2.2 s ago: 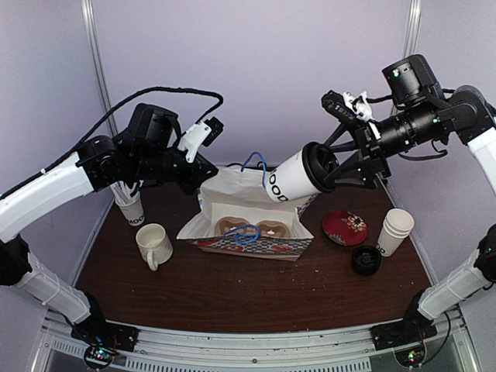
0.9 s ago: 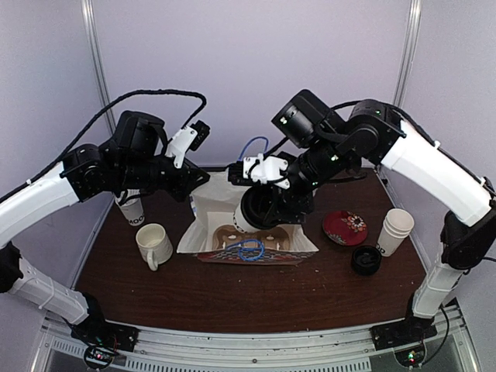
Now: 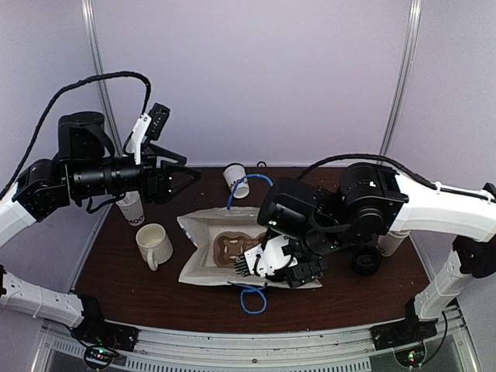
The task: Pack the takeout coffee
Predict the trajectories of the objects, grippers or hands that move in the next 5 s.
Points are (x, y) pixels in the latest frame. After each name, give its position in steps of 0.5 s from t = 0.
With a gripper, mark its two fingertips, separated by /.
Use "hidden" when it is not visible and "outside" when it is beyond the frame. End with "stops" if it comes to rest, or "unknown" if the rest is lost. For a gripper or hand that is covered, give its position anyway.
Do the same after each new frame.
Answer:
checkered paper bag with blue handles: (249, 248) (250, 258) (254, 257) (257, 255) (260, 253) (262, 250) (260, 238) (257, 228) (252, 226) (251, 235) (253, 242)
robot's left gripper: (186, 161)/(200, 175) (191, 166)/(211, 181) (199, 177)/(220, 193) (206, 185)/(226, 201) (209, 191)/(228, 207) (205, 188)/(224, 202) (201, 195)/(219, 205) (201, 197)/(220, 207) (177, 181)/(198, 191) (172, 182)/(192, 191) (171, 183)/(192, 193)
robot's right gripper: (285, 275)/(273, 238) (302, 285)/(287, 251) (294, 273)/(282, 240) (290, 269)/(279, 237) (290, 268)/(281, 237) (285, 260)/(279, 229) (280, 255)/(276, 225) (273, 249)/(271, 219) (268, 244)/(266, 217) (276, 260)/(271, 235) (281, 265)/(276, 241)

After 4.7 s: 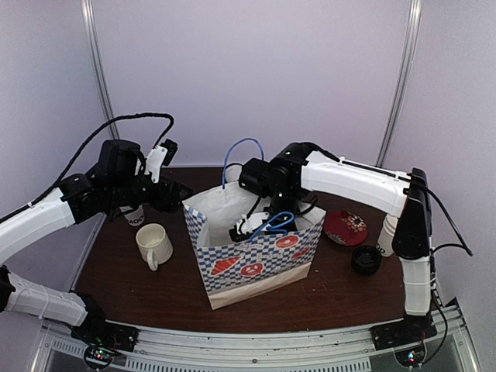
checkered paper bag with blue handles: (253, 242) (254, 242) (275, 234) (286, 226) (288, 223) stops
white coffee cup with black lid: (236, 181) (236, 181) (236, 181) (236, 181) (236, 181) hidden hidden hidden hidden (229, 158) (229, 154)
robot's left gripper: (171, 183)/(192, 192) (173, 184)/(193, 194) (178, 180)/(198, 190) (203, 165)/(222, 169) (217, 178)/(236, 171) (224, 188)/(245, 178) (231, 189)/(246, 181) (217, 153)/(234, 149) (211, 138)/(227, 145) (220, 157)/(231, 177) (222, 154)/(233, 172)
robot's right gripper: (279, 263)/(274, 239) (281, 266)/(277, 238) (301, 244)/(302, 216) (313, 226)/(320, 201) (320, 222)/(325, 196) (319, 225)/(323, 200) (319, 224)/(321, 199) (329, 205)/(328, 176) (309, 168)/(312, 144) (253, 175)/(257, 158) (243, 164)/(248, 148)

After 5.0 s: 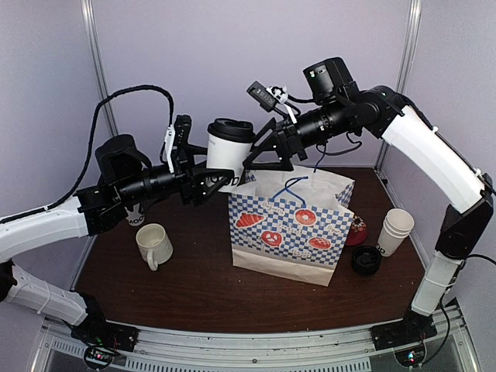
white coffee cup with black lid: (229, 154) (234, 150) (234, 150) (233, 184) (227, 222) (220, 227) (219, 228) (221, 228) (221, 227) (216, 225) (206, 221)
robot's left gripper: (222, 154)/(233, 173) (230, 151)/(241, 169) (230, 152)/(244, 172) (152, 130)/(163, 158) (181, 181)/(185, 213) (192, 189)/(192, 225) (206, 195)/(208, 234) (209, 197)/(213, 232) (209, 198)/(212, 230) (203, 198)/(207, 230) (192, 195)/(199, 227)
robot's right gripper: (243, 165)/(248, 149) (232, 162)/(236, 151) (232, 158)/(233, 149) (237, 197)/(237, 180) (235, 249)/(227, 219) (226, 248)/(220, 219) (223, 249)/(219, 221) (227, 251)/(223, 223) (226, 251)/(223, 221) (227, 252)/(223, 216) (276, 195)/(274, 162)

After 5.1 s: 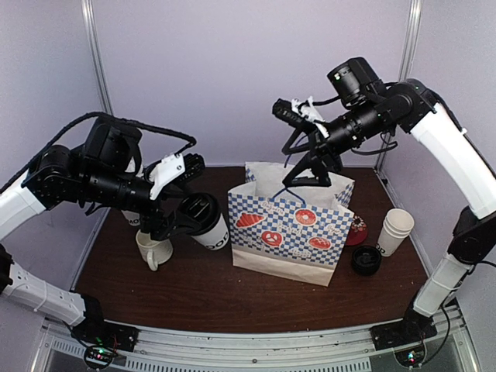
checkered paper bag with blue handles: (289, 222) (289, 222) (289, 222) (286, 210) (288, 218) (284, 232) (280, 225) (280, 225) (279, 233) (277, 244) (274, 254)
white coffee cup with black lid: hidden hidden hidden (305, 230) (301, 236) (291, 258) (296, 254) (302, 246) (303, 248) (302, 254) (301, 259)
white coffee cup with black lid: (205, 221) (205, 223) (199, 219) (199, 186) (224, 184) (255, 209) (258, 203) (258, 203) hidden hidden hidden
brown cardboard cup carrier: hidden hidden hidden hidden (282, 228) hidden (282, 243) (287, 240) (289, 241) (289, 244) (290, 247)
robot's left gripper: (193, 196)/(200, 227) (195, 199)/(203, 230) (189, 193)/(197, 225) (176, 145)/(185, 178) (216, 154)/(219, 187) (255, 186)/(252, 223) (245, 171)/(243, 211) (246, 178)/(246, 216) (252, 187)/(250, 225) (261, 224)/(253, 258) (268, 227)/(262, 258)
robot's right gripper: (284, 183)/(285, 152) (313, 154)/(328, 136) (306, 156)/(307, 155) (287, 152)/(287, 152) (290, 160)/(290, 159) (291, 175)/(291, 174) (286, 159)/(286, 159) (284, 175)/(284, 174) (284, 191)/(283, 189) (282, 198)/(281, 196) (282, 209)/(281, 207)

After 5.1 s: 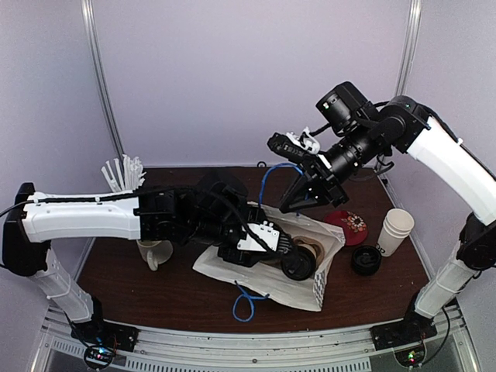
checkered paper bag with blue handles: (274, 257) (273, 257) (274, 256) (275, 255) (276, 254) (279, 253) (279, 252) (282, 246) (284, 241) stops
white coffee cup with black lid: hidden (270, 241) (268, 244) (266, 245) (266, 245) (272, 245) (274, 245) (278, 241) (283, 236) stops
brown cardboard cup carrier: (290, 247) (290, 248) (289, 249) (289, 248) (290, 247) (295, 245) (296, 245) (299, 243) stops
robot's left gripper: (268, 225)/(262, 256) (269, 228)/(264, 258) (268, 233)/(263, 261) (263, 238)/(258, 266) (263, 231)/(260, 258) (269, 232)/(266, 260) (272, 234)/(270, 261) (275, 228)/(275, 256) (278, 222)/(280, 248) stops
robot's right gripper: (281, 211)/(280, 208) (281, 213)/(280, 211) (281, 213)/(280, 211) (279, 214)/(278, 212) (278, 214)/(277, 212) (281, 209)/(279, 206) (284, 200)/(283, 197) (302, 191)/(293, 177) (337, 159)/(335, 151) (310, 190)/(316, 189) (292, 213)/(297, 212)

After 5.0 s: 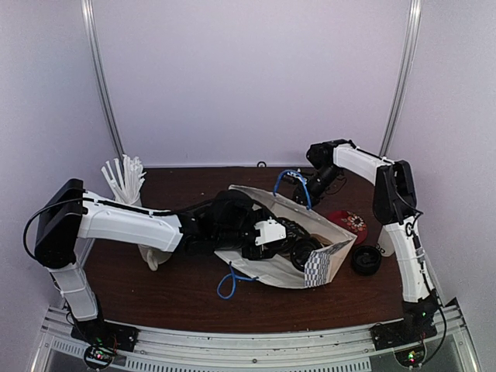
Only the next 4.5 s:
checkered paper bag with blue handles: (284, 239) (281, 249) (277, 254) (278, 251) (295, 235) (305, 224) (302, 224) (301, 224) (301, 222) (306, 220)
white coffee cup with black lid: (308, 253) (306, 259) (304, 265) (304, 264) (312, 253) (318, 245) (317, 247) (316, 248) (317, 247) (322, 244)
white coffee cup with black lid: (284, 236) (277, 239) (278, 246) (278, 244) (284, 240) (290, 234) (287, 232) (286, 232) (287, 231) (295, 226)
brown cardboard cup carrier: (302, 241) (300, 247) (296, 252) (296, 252) hidden hidden (299, 249) (299, 249) (300, 248) hidden
robot's left gripper: (277, 221)/(279, 247) (273, 224)/(276, 250) (269, 230)/(271, 257) (273, 230)/(274, 257) (280, 226)/(281, 251) (292, 218)/(293, 242) (287, 214)/(290, 244) (287, 209)/(292, 240) (289, 200)/(292, 233) (305, 168)/(312, 202)
robot's right gripper: (292, 213)/(297, 212) (283, 229)/(287, 229) (276, 238)/(278, 239) (287, 213)/(294, 216) (308, 190)/(315, 195) (321, 177)/(326, 182) (328, 171)/(332, 176) (330, 172)/(334, 176) (343, 155)/(345, 156) (349, 158)/(351, 158)

